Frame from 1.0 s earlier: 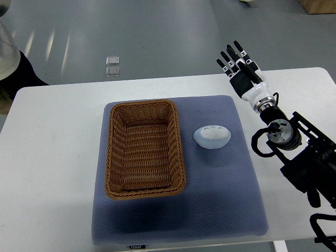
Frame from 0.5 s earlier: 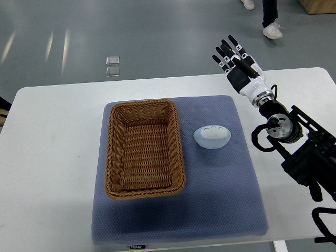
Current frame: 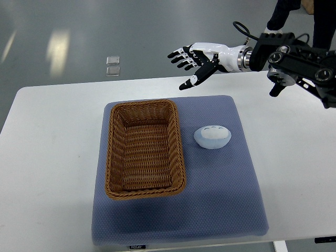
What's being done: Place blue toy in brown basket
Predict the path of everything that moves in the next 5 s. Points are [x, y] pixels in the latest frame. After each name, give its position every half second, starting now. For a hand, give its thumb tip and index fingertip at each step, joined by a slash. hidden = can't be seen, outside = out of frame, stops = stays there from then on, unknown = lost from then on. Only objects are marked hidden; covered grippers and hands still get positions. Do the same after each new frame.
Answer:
blue plush toy: [212, 137] [212, 137] [212, 137] [215, 132] [201, 106] [170, 115] [148, 125] [151, 134] [148, 139] [151, 141] [152, 141]
five-fingered robot hand: [181, 88]/[169, 57] [201, 131]/[175, 110] [210, 144]/[188, 121] [213, 140]/[199, 121] [197, 111]/[189, 94] [167, 120]/[157, 103] [144, 129]/[133, 114] [149, 140]/[136, 122] [141, 127]/[123, 101] [137, 69]/[131, 40] [182, 43]/[188, 29]

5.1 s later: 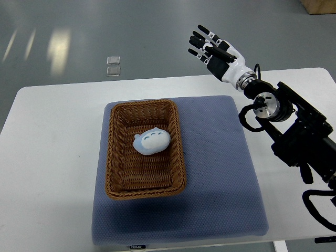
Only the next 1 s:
five-fingered robot hand: [191, 38]/[199, 26] [223, 52]/[227, 51] [225, 59]/[227, 55]

